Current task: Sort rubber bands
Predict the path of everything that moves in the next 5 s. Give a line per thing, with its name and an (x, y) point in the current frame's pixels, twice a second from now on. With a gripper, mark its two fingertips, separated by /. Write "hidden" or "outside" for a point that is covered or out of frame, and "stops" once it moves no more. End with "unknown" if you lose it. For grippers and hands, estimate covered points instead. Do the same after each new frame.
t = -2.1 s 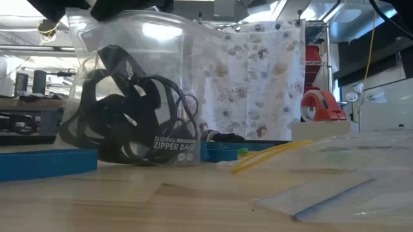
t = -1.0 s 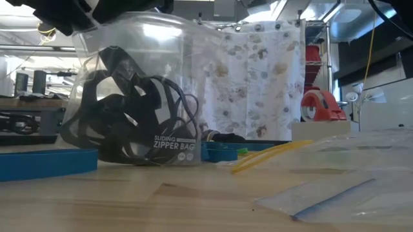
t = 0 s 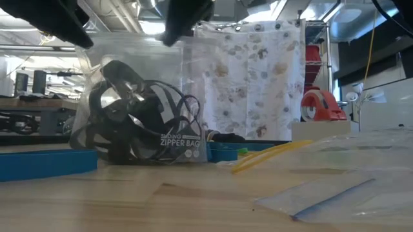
zipper bag of black bands: (142, 100) (138, 101) (133, 102) (132, 102) (132, 103) (131, 104) (128, 106) (126, 108) (112, 107) (96, 104) (94, 120)
robot's left gripper: (83, 48)/(83, 48) (76, 54)/(76, 54) (79, 50)/(79, 50) (79, 50)/(79, 50) (80, 50)/(80, 50) (80, 50)/(80, 50) (80, 49)/(80, 49) (77, 50)/(77, 50) (84, 24)/(84, 24) (70, 54)/(70, 54) (60, 89)/(60, 89)
robot's right gripper: (172, 41)/(172, 41) (243, 45)/(243, 46) (145, 3)/(145, 4) (141, 44)/(141, 44) (141, 36)/(146, 41) (139, 40)/(142, 42) (153, 55)/(154, 55) (197, 72)/(197, 72) (212, 37)/(212, 37) (234, 47)/(234, 47) (242, 90)/(242, 90)

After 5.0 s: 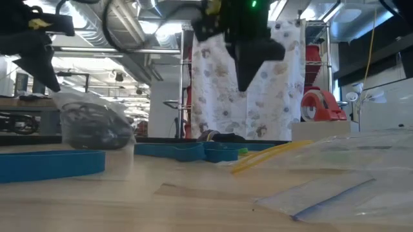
zipper bag of black bands: (94, 120) (80, 133) stops
empty clear zipper bag: (339, 151) (339, 151) (339, 151) (339, 151) (308, 150) (277, 148) (250, 147) (251, 143) (231, 143) (212, 142) (197, 140)
thick yellow rubber band: (271, 156) (271, 156) (271, 156) (271, 156) (236, 156) (200, 156) (169, 155) (162, 152) (145, 153) (127, 154) (108, 153)
wavy wide blue rubber band: (186, 152) (186, 152) (186, 152) (186, 152) (182, 151) (175, 151) (158, 150) (157, 149) (149, 149) (141, 148) (137, 148)
robot's left gripper: (60, 89)/(60, 89) (61, 84)/(60, 81) (128, 20)/(126, 3) (199, 58)/(197, 35) (269, 147)/(272, 140) (191, 154)/(185, 157) (194, 139)/(188, 142) (171, 157)/(164, 162) (153, 117)/(145, 118) (184, 122)/(179, 117) (147, 155)/(139, 155)
robot's right gripper: (242, 90)/(242, 90) (252, 78)/(251, 78) (334, 92)/(334, 92) (370, 121)/(369, 121) (357, 119)/(356, 119) (388, 170)/(388, 170) (287, 100)/(287, 101) (289, 164)/(289, 164) (312, 168)/(312, 168) (255, 115)/(255, 115) (247, 173)/(248, 173)

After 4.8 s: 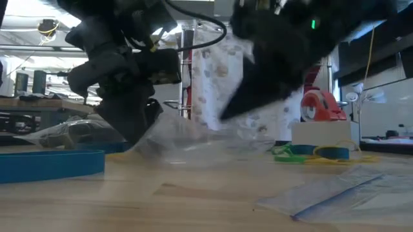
empty clear zipper bag: (200, 142) (192, 139) (192, 139) (192, 139) (214, 138) (220, 123) (226, 107) (229, 105) (231, 104) stops
thick yellow rubber band: (116, 155) (96, 151) (94, 151) (91, 149) (105, 155) (121, 155) (137, 156) stops
robot's left gripper: (157, 157)/(150, 157) (124, 155)/(116, 157) (192, 116)/(192, 109) (205, 149)/(203, 139) (213, 122)/(213, 121) (215, 64)/(215, 64) (217, 62)/(217, 62) (218, 60)/(218, 60) (221, 34)/(220, 25) (224, 53)/(223, 45) (222, 53)/(222, 52)
robot's right gripper: (222, 121)/(223, 121) (267, 186)/(267, 186) (264, 183)/(264, 183) (260, 180)/(260, 180) (276, 121)/(276, 121) (242, 34)/(244, 41) (227, 33)/(229, 44) (226, 43)/(226, 44) (230, 50)/(230, 50) stops

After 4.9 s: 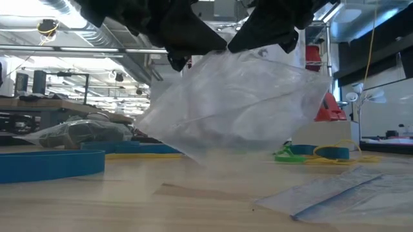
empty clear zipper bag: (232, 105) (236, 107) (240, 109) (243, 111) (244, 111) (250, 111) (244, 112) (226, 120) (234, 115) (242, 110) (248, 106)
robot's left gripper: (223, 50)/(223, 49) (214, 65)/(214, 64) (213, 68)/(212, 66) (214, 63)/(214, 62) (215, 62)/(215, 61) (217, 61)/(217, 59) (205, 75)/(205, 74) (176, 103)/(176, 102) (188, 88)/(187, 87) (200, 73)/(200, 72) (202, 75)/(201, 73)
robot's right gripper: (230, 50)/(230, 50) (230, 50)/(230, 50) (226, 44)/(227, 46) (219, 50)/(221, 60) (221, 50)/(223, 59) (222, 60)/(222, 60) (224, 55)/(224, 55) (227, 47)/(227, 47) (231, 44)/(233, 55) (221, 49)/(223, 61) (218, 56)/(218, 57)

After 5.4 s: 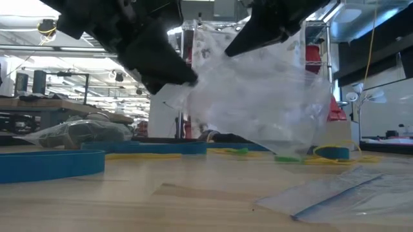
empty clear zipper bag: (252, 103) (236, 94) (219, 86) (208, 79) (214, 80) (220, 81) (223, 85) (215, 93) (199, 101) stops
robot's left gripper: (191, 83)/(190, 82) (171, 102)/(170, 101) (162, 69)/(161, 69) (158, 66)/(158, 66) (156, 73)/(155, 73) (164, 68)/(163, 69) (164, 68)/(163, 69) (168, 62)/(168, 63) (162, 64)/(160, 62) (185, 20)/(184, 5) (197, 61)/(197, 50)
robot's right gripper: (227, 55)/(228, 55) (228, 53)/(228, 53) (222, 49)/(222, 50) (215, 5)/(217, 11) (218, 2)/(219, 11) (195, 41)/(196, 34) (201, 44)/(199, 36) (208, 70)/(204, 62) (205, 79)/(205, 78) stops

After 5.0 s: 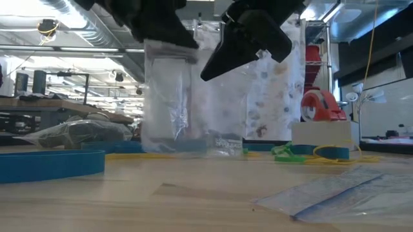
empty clear zipper bag: (196, 100) (194, 98) (184, 107) (172, 118) (169, 118) (166, 119) (165, 121) (165, 121) (165, 121) (169, 118) (178, 111)
thin yellow rubber band: (337, 152) (337, 152) (337, 152) (337, 152) (337, 152) (337, 152) (337, 152) (337, 152) (337, 152) (309, 126) (241, 63)
robot's left gripper: (197, 61)/(197, 50) (197, 68)/(197, 68) (180, 62)/(180, 62) (180, 101)/(180, 101) (187, 80)/(187, 80) (173, 99)/(173, 99) (173, 98)/(173, 98) (173, 98)/(173, 98) (173, 98)/(173, 98) (174, 97)/(174, 97) (182, 86)/(182, 86)
robot's right gripper: (203, 78)/(203, 78) (192, 69)/(192, 69) (178, 94)/(178, 94) (153, 136)/(153, 136) (151, 141)/(151, 141) (155, 115)/(162, 115) (244, 63)/(243, 66) (328, 138)/(322, 135) (319, 149)/(318, 147) (309, 113)/(309, 113) (255, 12)/(255, 12)

